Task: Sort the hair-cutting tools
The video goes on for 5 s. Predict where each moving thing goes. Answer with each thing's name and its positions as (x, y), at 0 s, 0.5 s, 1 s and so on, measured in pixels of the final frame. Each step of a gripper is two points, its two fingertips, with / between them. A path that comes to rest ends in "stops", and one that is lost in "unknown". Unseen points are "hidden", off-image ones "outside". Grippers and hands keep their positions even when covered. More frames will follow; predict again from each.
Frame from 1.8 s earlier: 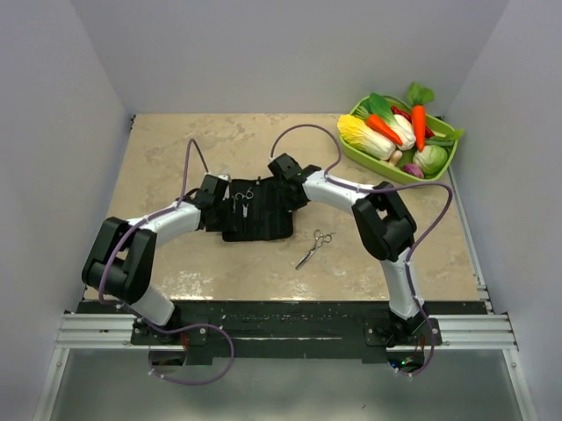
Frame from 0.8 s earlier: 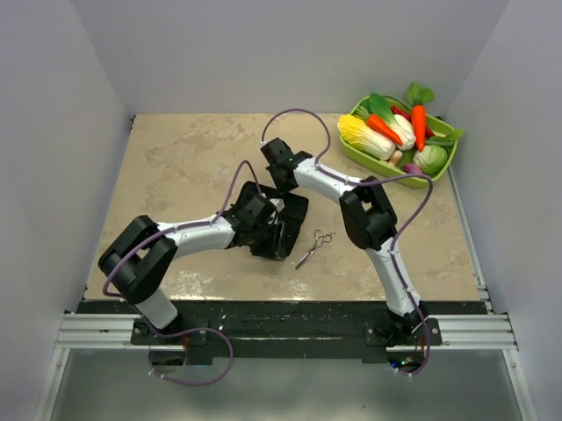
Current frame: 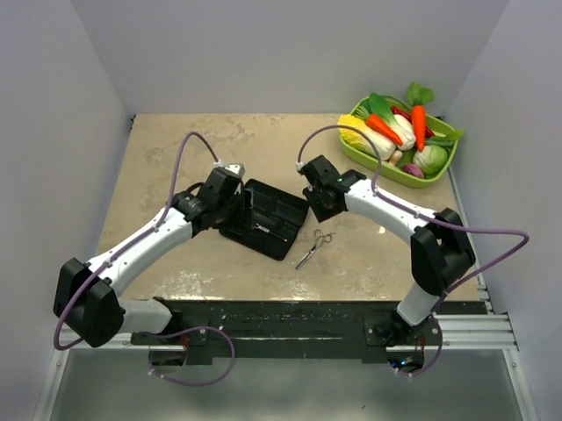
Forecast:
robot's left gripper: (234, 224)/(255, 224) (236, 228)/(257, 228) (237, 229)/(257, 229) stops
robot's right gripper: (321, 218)/(327, 214) (318, 232)/(323, 229) (311, 229)/(311, 229) (318, 233)/(318, 233) (329, 244)/(329, 244) (320, 233)/(325, 231) (308, 246)/(313, 240) (312, 255)/(318, 247) (313, 257)/(319, 249) (317, 255)/(318, 253) (327, 252)/(329, 250)

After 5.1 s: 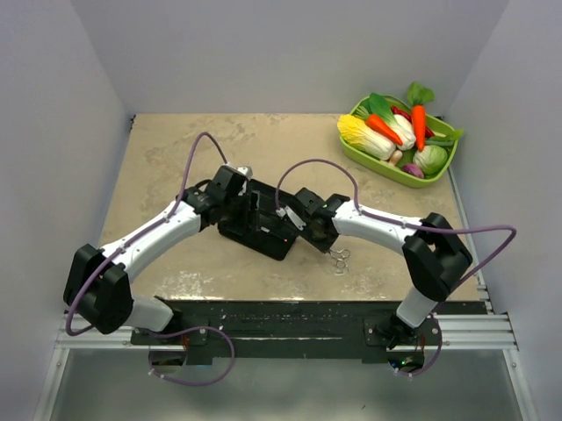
silver thinning shears: (325, 252) (306, 248) (296, 250) (291, 252) (288, 251) (283, 249) (275, 246) (268, 244) (265, 243) stops
robot's left gripper: (238, 227)/(259, 227) (215, 221)/(233, 218) (217, 223)/(232, 221) (216, 228)/(231, 226) (217, 228)/(231, 226) (220, 222)/(232, 221) (222, 220)/(233, 219) stops
robot's right gripper: (324, 248)/(326, 246) (303, 246)/(304, 244) (293, 245)/(294, 243) (290, 253)/(291, 250) (287, 251)/(288, 249) (279, 249)/(280, 246) (272, 248)/(274, 245) (262, 245)/(263, 243) (259, 244)/(260, 241) (254, 244)/(258, 237) (269, 240)/(272, 233)

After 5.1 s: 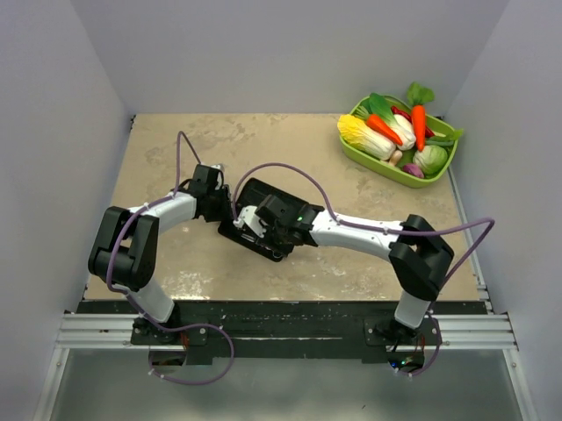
robot's left gripper: (224, 220)/(234, 218) (224, 220)/(234, 218) (224, 220)/(234, 218) (224, 220)/(234, 218) (224, 220)/(234, 218) (224, 220)/(234, 219) (225, 220)/(235, 219) (225, 220)/(235, 219) (225, 220)/(235, 219) (225, 221)/(236, 220) (236, 236)/(247, 235)
robot's right gripper: (277, 249)/(279, 244) (278, 253)/(279, 248) (278, 252)/(279, 251) (274, 249)/(274, 249) (271, 248)/(271, 248) (271, 248)/(271, 248) (272, 248)/(272, 248) (262, 244)/(262, 244) (258, 243)/(258, 243) (272, 230)/(279, 220) (295, 203)/(309, 196)

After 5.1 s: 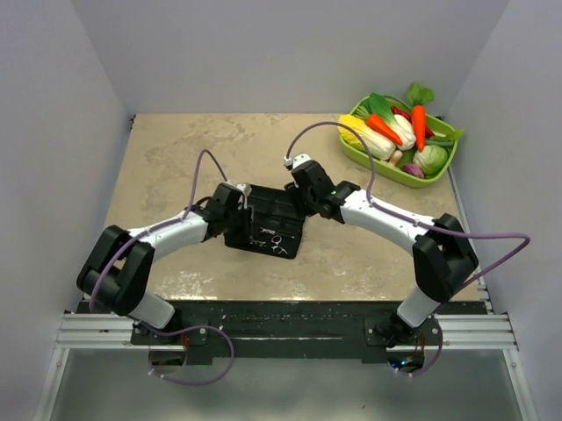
black zippered tool case: (266, 221) (267, 223) (267, 223) (267, 223) (267, 223) (267, 223) (267, 223) (267, 223) (267, 224) (272, 224) (281, 220)
silver hair scissors: (263, 231) (263, 232) (263, 232) (263, 232) (263, 232) (263, 232) (263, 232) (263, 232) (264, 234) (273, 230) (288, 221)
silver thinning shears: (265, 244) (274, 245) (272, 246) (272, 246) (270, 246) (269, 246) (269, 246) (269, 246) (270, 247) (281, 237) (299, 218)
robot's left gripper: (248, 241)/(258, 240) (267, 241)/(278, 242) (231, 222)/(243, 221) (229, 239)/(230, 239) (232, 239)/(232, 239) (232, 239)/(232, 239) (234, 192)/(236, 192) (245, 176)/(245, 176) (249, 181)/(249, 181) (237, 202)/(237, 202) (243, 224)/(243, 224)
robot's right gripper: (300, 208)/(313, 201) (310, 217)/(324, 211) (305, 232)/(306, 232) (295, 245)/(295, 245) (289, 246)/(289, 246) (286, 245)/(286, 245) (291, 244)/(291, 244) (286, 284)/(286, 284) (276, 276)/(276, 276) (294, 249)/(294, 249) (315, 214)/(315, 214)

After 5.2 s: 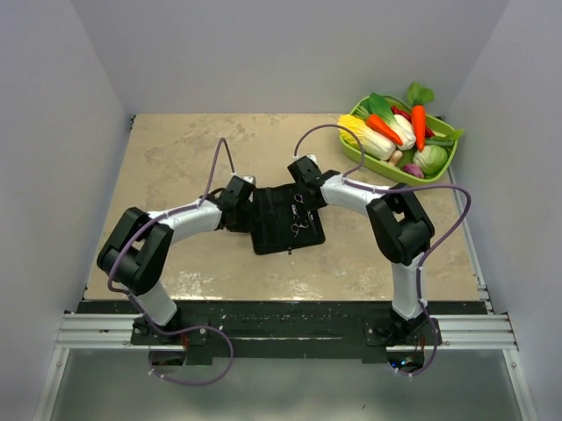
robot's left gripper: (250, 231)/(250, 231) (246, 227)/(246, 227) (267, 218)/(267, 218) (268, 212)/(268, 212) (264, 205)/(264, 205) stops
robot's right gripper: (317, 205)/(317, 205) (311, 213)/(311, 213) (297, 223)/(297, 223) (289, 222)/(289, 222) (283, 228)/(283, 228) (283, 234)/(283, 234) (283, 237)/(283, 237) (284, 241)/(284, 241) (294, 256)/(294, 256) (289, 239)/(289, 239) (292, 235)/(292, 235)

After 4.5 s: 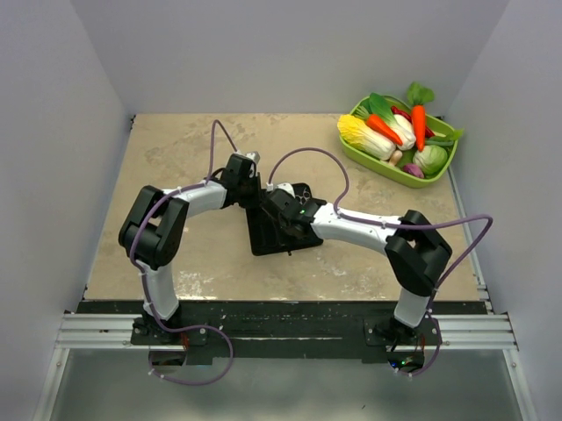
robot's left gripper: (264, 205)/(264, 205) (262, 206)/(262, 206) (262, 206)/(262, 206) (262, 207)/(262, 207) (262, 207)/(262, 207) (262, 207)/(262, 207) (253, 188)/(254, 188) (233, 219)/(233, 219) (240, 231)/(240, 231) (252, 221)/(252, 221) (264, 207)/(264, 207)
robot's right gripper: (287, 237)/(287, 237) (292, 235)/(292, 235) (289, 232)/(289, 232) (287, 236)/(287, 236) (285, 242)/(285, 242) (292, 254)/(292, 254) (321, 207)/(321, 207) (330, 203)/(330, 203) (326, 207)/(326, 207) (319, 214)/(319, 214) (318, 215)/(318, 215)

